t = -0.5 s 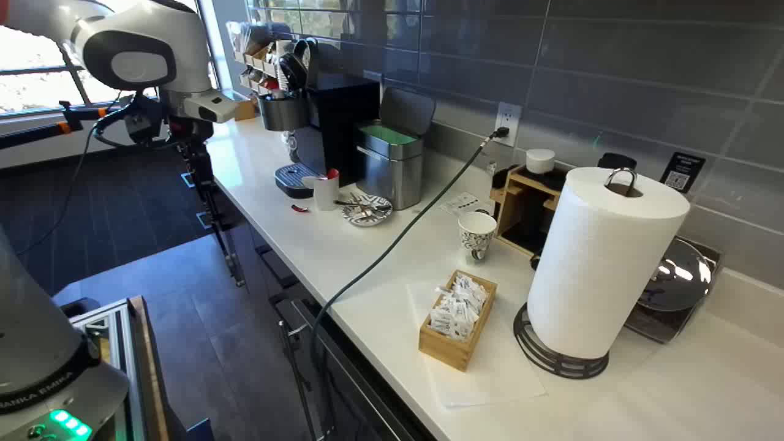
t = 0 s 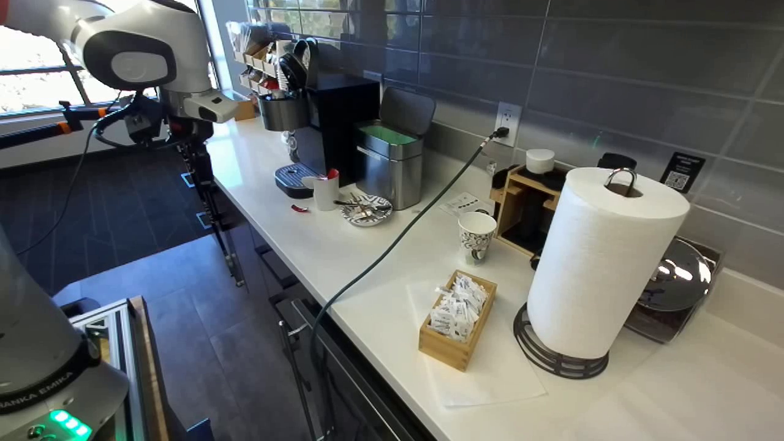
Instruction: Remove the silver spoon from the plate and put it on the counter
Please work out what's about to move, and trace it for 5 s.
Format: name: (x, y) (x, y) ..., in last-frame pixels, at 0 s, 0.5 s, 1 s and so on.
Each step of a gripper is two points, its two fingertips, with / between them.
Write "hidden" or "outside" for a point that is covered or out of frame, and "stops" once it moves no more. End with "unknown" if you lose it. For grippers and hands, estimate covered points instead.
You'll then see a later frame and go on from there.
gripper: (207, 191)/(197, 170) (207, 191)/(197, 170) (243, 173)/(238, 150) (305, 161)/(306, 139) (314, 166)/(316, 144) (335, 190)/(339, 168) (347, 203)/(352, 182) (350, 205)/(356, 184) (354, 210)/(361, 189) (351, 211)/(357, 193) (352, 209)/(355, 201)

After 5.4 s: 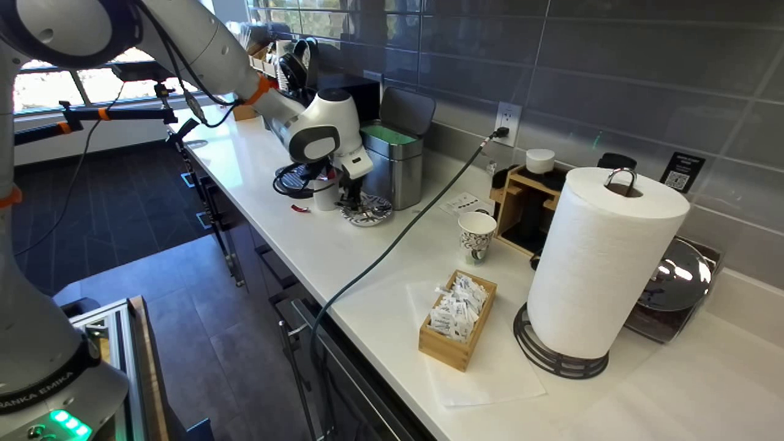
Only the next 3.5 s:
silver spoon: (364, 205) (361, 198) (359, 192) (362, 189) (374, 207) (376, 235) (362, 246) (359, 247)
gripper: (355, 210)/(357, 203) (358, 207)/(359, 205) (353, 198)/(353, 196) (350, 187)/(351, 185) (367, 201)/(368, 198) (368, 240)/(369, 238) (348, 248)/(351, 242) (343, 246)/(351, 227)

